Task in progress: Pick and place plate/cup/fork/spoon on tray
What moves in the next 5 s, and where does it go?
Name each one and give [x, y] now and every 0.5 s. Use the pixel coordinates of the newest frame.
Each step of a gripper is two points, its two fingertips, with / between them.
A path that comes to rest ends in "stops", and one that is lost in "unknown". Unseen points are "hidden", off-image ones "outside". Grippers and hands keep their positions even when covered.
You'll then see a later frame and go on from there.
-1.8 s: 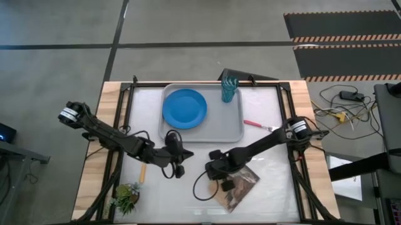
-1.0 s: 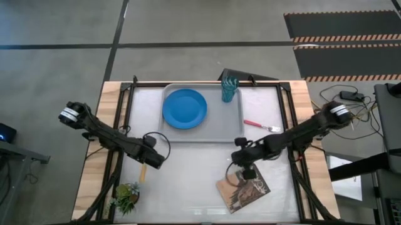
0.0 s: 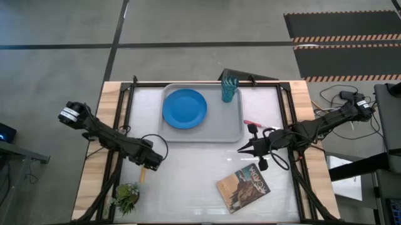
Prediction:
spoon with orange handle: [145, 164] [153, 161] [167, 155] [198, 136] [214, 119] [214, 112] [214, 116] stops
robot's left gripper: [139, 161]/[145, 164] [145, 162]/[145, 163] [168, 155]/[169, 155] [203, 137]/[204, 137] [218, 121]/[219, 121] [213, 111]/[214, 111] [212, 114]/[215, 114] [212, 114]/[215, 115] [218, 125]/[219, 129] [205, 132]/[205, 137] [191, 125]/[192, 131]
robot's right gripper: [239, 150]/[239, 150] [240, 150]/[239, 150] [245, 148]/[245, 148] [258, 155]/[258, 155] [265, 159]/[265, 158] [265, 159]/[264, 159] [265, 159]/[264, 158] [264, 159]/[264, 159] [255, 150]/[255, 149] [247, 141]/[247, 141] [252, 124]/[252, 124]

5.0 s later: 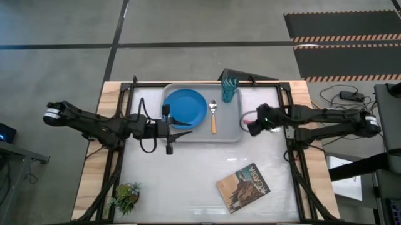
fork with red handle: [262, 126] [262, 126] [261, 126] [261, 126] [261, 128] [262, 133] [262, 142] [263, 148] [263, 148] [263, 149] [261, 146]
robot's right gripper: [252, 124]/[252, 124] [248, 116]/[248, 116] [247, 116]/[248, 116] [246, 118]/[246, 118] [244, 124]/[244, 124] [245, 132]/[245, 132] [246, 143]/[246, 143] [256, 150]/[256, 150] [256, 152]/[256, 145] [254, 151]/[254, 149] [259, 147]/[259, 146]

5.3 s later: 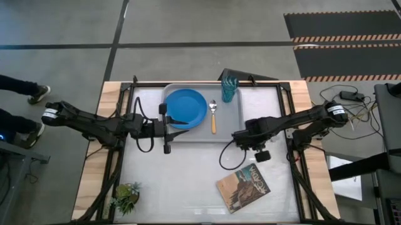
fork with red handle: [259, 142] [246, 133] [233, 123] [228, 122] stops
robot's left gripper: [189, 124]/[189, 129] [189, 124]/[189, 129] [189, 124]/[189, 129] [189, 124]/[189, 129] [189, 124]/[189, 129] [189, 124]/[189, 129] [189, 124]/[189, 129] [185, 129]/[185, 134] [171, 137]/[170, 138] [160, 136]/[160, 136] [155, 136]/[155, 136]
robot's right gripper: [253, 145]/[253, 144] [238, 131]/[236, 131] [230, 125]/[228, 125] [227, 128]/[226, 128] [224, 126]/[223, 126] [226, 126]/[222, 125] [221, 124]/[218, 121] [216, 141]/[216, 139] [235, 136]/[235, 136] [250, 132]/[250, 132] [256, 132]/[256, 132]

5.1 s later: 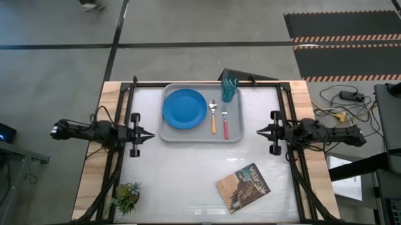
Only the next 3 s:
robot's left gripper: [155, 136]/[155, 136] [158, 138]/[158, 138] [160, 140]/[160, 140] [161, 141]/[161, 141] [162, 142]/[162, 142] stops

